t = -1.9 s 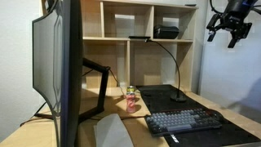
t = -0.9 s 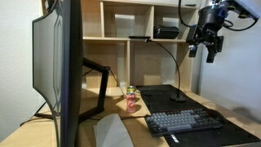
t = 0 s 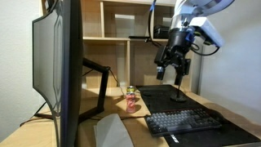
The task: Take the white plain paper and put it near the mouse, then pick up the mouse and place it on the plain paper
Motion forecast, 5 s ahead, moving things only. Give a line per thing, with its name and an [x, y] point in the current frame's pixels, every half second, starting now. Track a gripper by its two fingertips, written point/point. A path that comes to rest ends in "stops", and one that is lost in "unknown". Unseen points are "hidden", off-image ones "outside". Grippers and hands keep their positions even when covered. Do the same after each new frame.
white paper: [113, 135] [113, 135] [113, 135] [113, 135] [113, 135] [113, 135] [113, 135] [111, 137] [108, 139] [134, 133] [149, 123]
gripper: [176, 84]/[160, 80] [156, 99]/[138, 97] [146, 105]/[130, 105] [133, 111]/[118, 111] [131, 113]/[117, 114] [130, 125]/[116, 128] [123, 125]/[110, 127] [116, 127]/[110, 127] [108, 131]/[108, 131] [125, 117]/[125, 117] [136, 103]/[136, 103]

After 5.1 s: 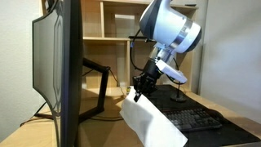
white paper: [151, 122] [167, 111] [183, 100] [207, 88] [213, 79] [224, 77] [250, 76] [244, 97] [210, 98] [205, 96] [201, 95]
gripper: [136, 100]/[136, 100] [137, 82]/[137, 81] [161, 75]/[161, 74] [199, 65]/[199, 65] [199, 58]/[199, 58] [226, 58]/[226, 58] [250, 54]/[250, 54] [226, 79]/[226, 79] [204, 82]/[204, 82] [199, 78]/[199, 78] [187, 79]/[187, 79]

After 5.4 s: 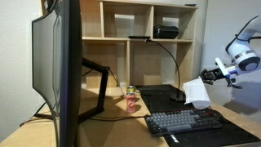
white paper: [197, 94] [196, 97] [196, 99] [197, 100] [199, 100] [193, 97] [193, 98] [196, 102] stops
gripper: [196, 81]/[196, 81] [197, 92]/[197, 92] [200, 95]/[199, 94] [205, 99]/[203, 98] [207, 96]/[207, 96] [192, 94]/[192, 94] [194, 97]/[194, 97] [207, 102]/[204, 100] [211, 95]/[202, 89] [226, 92]/[212, 87] [227, 90]/[211, 86]

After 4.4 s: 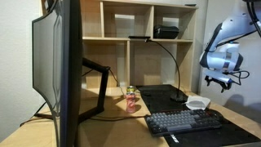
black computer mouse: [215, 115] [215, 115] [215, 115] [215, 115] [215, 115] [215, 115] [215, 115] [215, 115] [215, 115] [216, 114] [233, 109]
gripper: [221, 92]/[208, 86] [228, 91]/[212, 87] [230, 89]/[212, 84] [227, 95]/[209, 92] [230, 105]/[214, 105] [227, 107]/[213, 108] [223, 109]/[215, 114] [215, 111]/[209, 115] [216, 113]/[208, 116] [213, 113]/[207, 115] [233, 108]/[229, 111]

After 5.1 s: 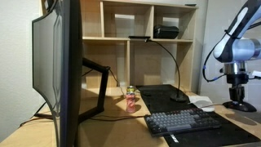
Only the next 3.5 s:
black computer mouse: [240, 107] [246, 100] [223, 95] [211, 94] [207, 95] [204, 97] [203, 101] [203, 104]
gripper: [239, 106]/[236, 109] [247, 101]/[247, 103] [223, 94]/[218, 94] [216, 95]/[208, 94] [207, 92]/[198, 90] [208, 101]/[199, 99] [208, 107]/[198, 104] [209, 106]/[195, 103]

